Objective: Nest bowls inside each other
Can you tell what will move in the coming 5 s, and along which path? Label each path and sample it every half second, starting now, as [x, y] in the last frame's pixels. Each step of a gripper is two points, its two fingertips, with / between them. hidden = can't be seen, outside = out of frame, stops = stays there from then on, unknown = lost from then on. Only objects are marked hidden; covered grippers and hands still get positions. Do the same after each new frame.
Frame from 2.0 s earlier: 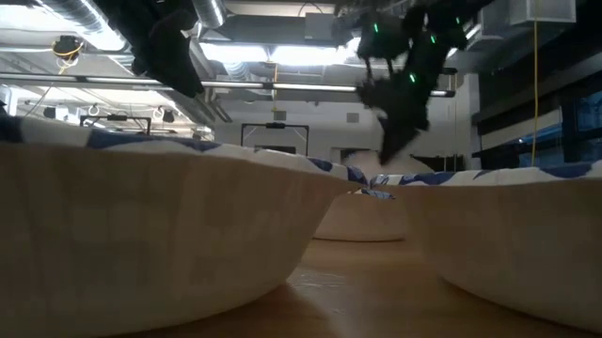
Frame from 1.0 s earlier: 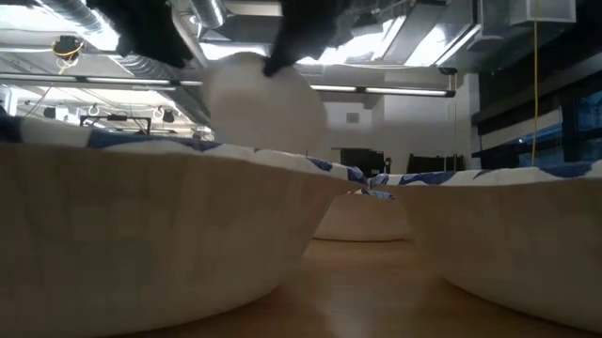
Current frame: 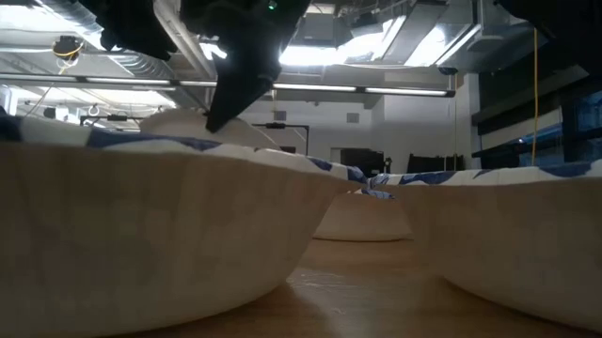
blue-patterned paper bowl: [207, 154] [198, 146] hidden hidden hidden hidden hidden hidden hidden hidden hidden
blue-patterned paper bowl: [362, 213] [362, 213] [362, 213] [362, 213] [362, 213] [362, 213] [362, 213] [362, 213] [359, 213] [352, 197] [341, 169]
robot's right gripper: [211, 133]/[211, 133] [195, 124]/[197, 125] [215, 110]/[218, 115] [262, 119]/[263, 123] [321, 128]/[322, 133] [335, 140]/[336, 146] [354, 162]/[359, 164] [370, 191]/[375, 194] [370, 210]/[375, 212] [367, 208]/[367, 208] [348, 150]/[348, 150]

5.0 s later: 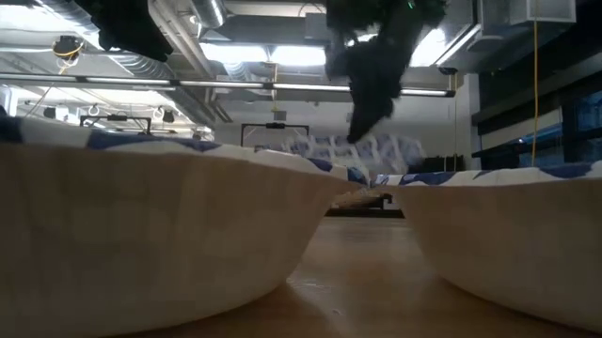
blue-patterned paper bowl: [341, 169] [262, 54] [204, 98] [189, 120] [174, 143] hidden hidden hidden hidden hidden hidden
robot's right gripper: [348, 150]/[348, 150] [291, 59]/[291, 59] [246, 99]/[246, 99] [212, 116]/[212, 116] [217, 134]/[218, 135] [226, 131]/[232, 135] [286, 104]/[288, 112] [355, 113]/[356, 121] [457, 149]/[462, 154] [510, 192]/[521, 192] [529, 194]/[540, 191]

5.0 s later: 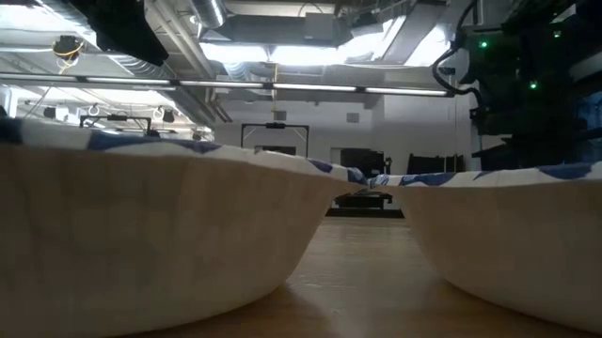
blue-patterned paper bowl: hidden hidden hidden [406, 100] [355, 61] [259, 62] [205, 97] [186, 109] [186, 129] [202, 148] hidden
robot's right gripper: [529, 194]/[540, 191] [551, 212]/[562, 209] [556, 217]/[559, 216] [483, 178]/[483, 178] [386, 87]/[386, 87] [283, 83]/[283, 83] [248, 122]/[249, 123] [229, 129]/[229, 129] [230, 139]/[230, 139] [254, 155]/[254, 156] [301, 172]/[301, 172]

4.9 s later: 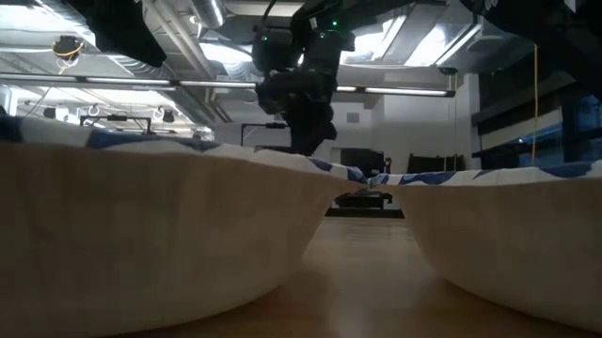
blue-patterned paper bowl: [531, 238] [531, 238] [531, 238] [531, 238] [531, 238] [531, 238] [531, 238] [528, 225] [512, 163] [458, 96] [291, 42]
blue-patterned paper bowl: [132, 227] [132, 227] [132, 227] [132, 227] [132, 227] [132, 227] [132, 227] [130, 227] [122, 227] [115, 227] [115, 227]
robot's right gripper: [291, 170]/[292, 170] [303, 172]/[304, 173] [267, 124]/[273, 131] [290, 21]/[295, 32] [340, 32]/[342, 43] [421, 113]/[411, 132] [475, 172]/[455, 185] [520, 212]/[491, 224] [514, 211]/[513, 212] [431, 91]/[431, 91] [325, 61]/[325, 61]

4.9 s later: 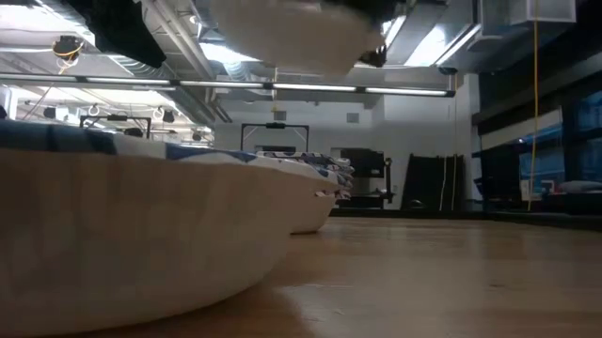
blue-patterned paper bowl: [293, 30] [279, 91] [265, 148] [268, 163] [271, 168] stops
robot's left gripper: [161, 67]/[164, 62] [161, 67]/[164, 62] [157, 71]/[160, 66] [157, 71]/[160, 66] [157, 70]/[160, 66] [157, 70]/[159, 64] [163, 64]/[165, 55] [171, 61]/[170, 51] [163, 55]/[160, 42] [143, 59]/[137, 38] [145, 46]/[137, 16]
robot's right gripper: [331, 50]/[331, 50] [308, 115]/[308, 115] [303, 138]/[303, 138] [309, 142]/[310, 145] [308, 142]/[316, 151] [292, 43]/[297, 52] [333, 11]/[327, 24] [403, 89]/[397, 95] [427, 92]/[423, 99] [426, 85]/[421, 93] [429, 93]/[425, 100]

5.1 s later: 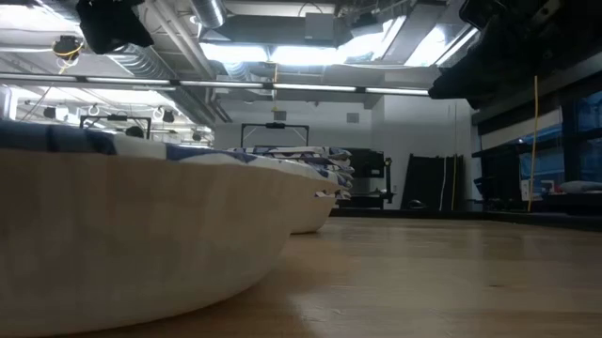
blue-patterned paper bowl: [115, 227] [115, 227] [115, 227] [115, 227] [115, 227] [115, 227] [100, 225] [220, 50] [272, 75] [282, 123] [280, 149]
robot's left gripper: [148, 44]/[139, 8] [155, 41]/outside [124, 119]/[114, 84] [87, 173]/[86, 139] [77, 200]/[77, 166] [77, 206]/[77, 182] [66, 192]/[67, 184] [145, 32]/[145, 32] [217, 83]/[217, 83] [231, 119]/[231, 119] [225, 144]/[225, 144]
robot's right gripper: [430, 94]/[425, 100] [430, 94]/[425, 100] [434, 104]/[430, 110] [435, 105]/[430, 110] [436, 108]/[431, 113] [437, 109]/[431, 114] [437, 109]/[431, 114] [437, 110]/[432, 115] [434, 108]/[429, 113] [435, 112]/[431, 117] [437, 115]/[432, 119]

